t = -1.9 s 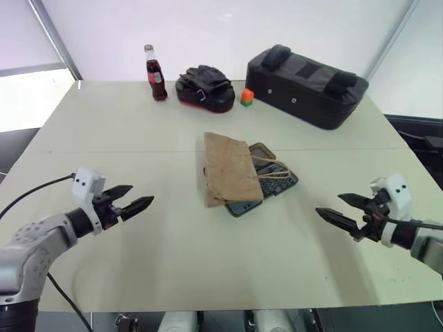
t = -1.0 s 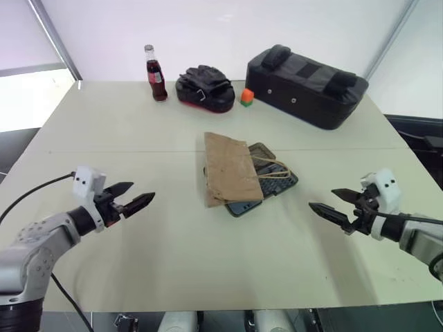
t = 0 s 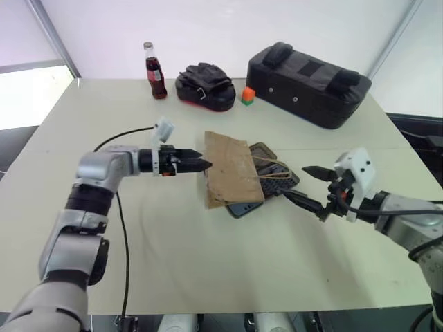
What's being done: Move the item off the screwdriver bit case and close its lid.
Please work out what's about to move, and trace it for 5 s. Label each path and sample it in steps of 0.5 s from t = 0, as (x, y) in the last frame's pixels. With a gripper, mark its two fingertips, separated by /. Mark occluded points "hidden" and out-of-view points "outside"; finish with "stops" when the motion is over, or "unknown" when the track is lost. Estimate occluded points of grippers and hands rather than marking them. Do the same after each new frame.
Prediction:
brown paper bag: (233, 170) (234, 159) (234, 149) (232, 154) (233, 153) (236, 151) (236, 140) (157, 135) (83, 149) (67, 162) (72, 165)
screwdriver bit case with hinged lid: (251, 179) (250, 179) (249, 179) (249, 179) (249, 178) (249, 178) (248, 178) (229, 174) (224, 174) stops
left gripper: (213, 165)/(202, 154) (209, 151)/(203, 146) (206, 138)/(204, 137) (198, 132)/(190, 129) (211, 145)/(198, 138) (220, 155)/(215, 152) (216, 142)/(214, 141) (137, 131)/(135, 130) (64, 148)/(61, 147) (46, 169)/(42, 168) (51, 111)/(20, 117)
right gripper: (281, 191)/(302, 168) (282, 192)/(304, 171) (282, 194)/(305, 174) (277, 193)/(299, 174) (276, 191)/(298, 170) (282, 185)/(308, 166) (281, 182)/(308, 164) (276, 169)/(302, 152) (271, 168)/(295, 151) (271, 171)/(295, 155) (274, 163)/(298, 147)

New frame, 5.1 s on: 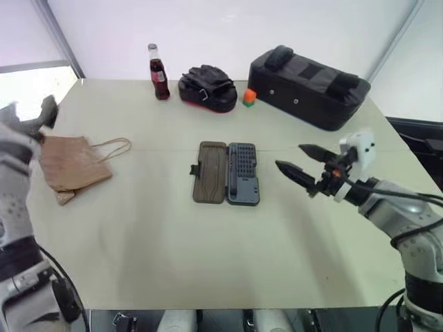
brown paper bag: (73, 165) (59, 169) (59, 169) (69, 166) (71, 166) (71, 167) (71, 166) (66, 167) stops
screwdriver bit case with hinged lid: (226, 174) (221, 174) (221, 174) (225, 174) (225, 174) (230, 186) (228, 185) (235, 209) (234, 213) (229, 222) (227, 227)
left gripper: (53, 95)/(15, 103) (196, 163)/(176, 151) (203, 186)/(186, 174) (205, 187)/(187, 175) (204, 184)/(194, 178) (199, 183)/(195, 180) (197, 172)/(195, 171) (219, 176)/(216, 174) (218, 179)/(215, 177) (213, 187)/(210, 184) (211, 192)/(210, 187)
right gripper: (275, 161)/(298, 145) (281, 162)/(305, 144) (264, 184)/(284, 158) (263, 202)/(280, 174) (266, 218)/(283, 188) (268, 219)/(286, 189) (273, 226)/(288, 195) (281, 232)/(296, 200) (282, 234)/(299, 202) (282, 232)/(299, 200) (283, 230)/(299, 199)

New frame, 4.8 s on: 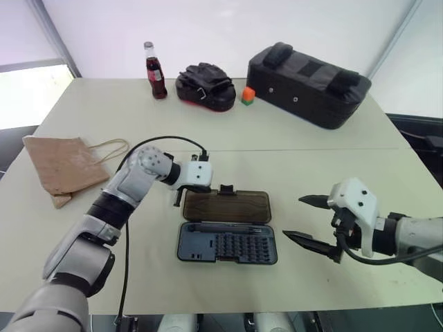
brown paper bag: (66, 167) (66, 167) (68, 166) (65, 168) (63, 169) (62, 170) (63, 171) (63, 171) (61, 174) (60, 177) (64, 173)
screwdriver bit case with hinged lid: (227, 227) (228, 226) (228, 225) (226, 225) (224, 224) (224, 224) (224, 224) (223, 224) (221, 223) (219, 221) (223, 219)
left gripper: (211, 190)/(209, 188) (210, 194)/(210, 185) (215, 194)/(214, 187) (197, 214)/(196, 210) (185, 233)/(184, 231) (188, 242)/(187, 240) (190, 241)/(188, 239) (191, 241)/(188, 239) (191, 242)/(189, 240) (192, 243)/(190, 241) (197, 239)/(195, 237)
right gripper: (282, 231)/(298, 199) (283, 230)/(300, 199) (284, 230)/(300, 199) (273, 200)/(287, 169) (263, 184)/(274, 155) (255, 199)/(261, 171) (248, 201)/(251, 174) (242, 205)/(243, 182) (238, 196)/(238, 183) (235, 187)/(234, 184) (244, 182)/(243, 180)

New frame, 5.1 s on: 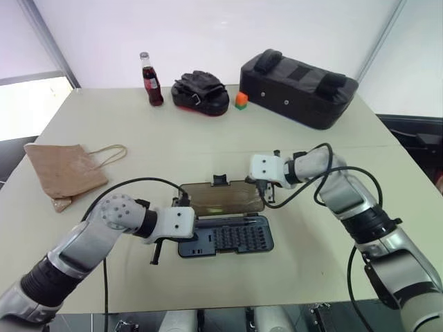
screwdriver bit case with hinged lid: (224, 219) (226, 216) (228, 214) (227, 214) (228, 214) (229, 214) (231, 224) (233, 232) (233, 232) (233, 232) (232, 238)
left gripper: (198, 238)/(196, 236) (204, 230)/(202, 228) (213, 213)/(211, 210) (180, 157)/(179, 155) (193, 173)/(190, 170) (204, 184)/(200, 182) (205, 203)/(202, 202) (199, 230)/(198, 228) (218, 185)/(217, 183) (234, 204)/(232, 202) (234, 217)/(230, 217)
right gripper: (246, 181)/(245, 179) (251, 180)/(251, 178) (254, 179)/(253, 177) (255, 181)/(255, 177) (253, 185)/(255, 171) (249, 193)/(255, 160) (262, 188)/(273, 155) (273, 183)/(289, 150) (257, 205)/(260, 197) (237, 249)/(238, 246) (227, 261)/(229, 258)

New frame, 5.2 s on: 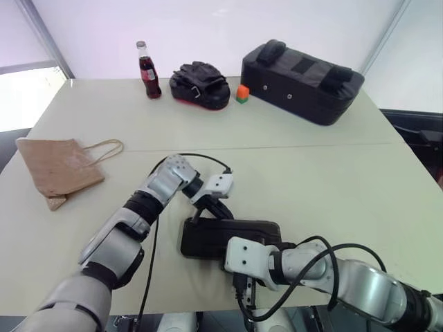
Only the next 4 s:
brown paper bag: (60, 168) (60, 170) (59, 172) (61, 173) (58, 175) (60, 175) (81, 169) (78, 171) (81, 168)
screwdriver bit case with hinged lid: (231, 240) (229, 240) (226, 241) (222, 242) (217, 241) (215, 239) (229, 232) (230, 230) (232, 226)
left gripper: (233, 221)/(229, 221) (232, 221)/(229, 221) (231, 222)/(227, 222) (227, 223)/(224, 223) (221, 221)/(217, 221) (219, 219)/(215, 219) (241, 214)/(237, 214) (243, 210)/(239, 210) (247, 194)/(244, 194)
right gripper: (224, 264)/(226, 260) (220, 266)/(222, 262) (219, 266)/(221, 263) (220, 266)/(222, 263) (215, 265)/(217, 262) (213, 262)/(215, 259) (227, 254)/(229, 251) (228, 252)/(230, 250) (226, 246)/(228, 243)

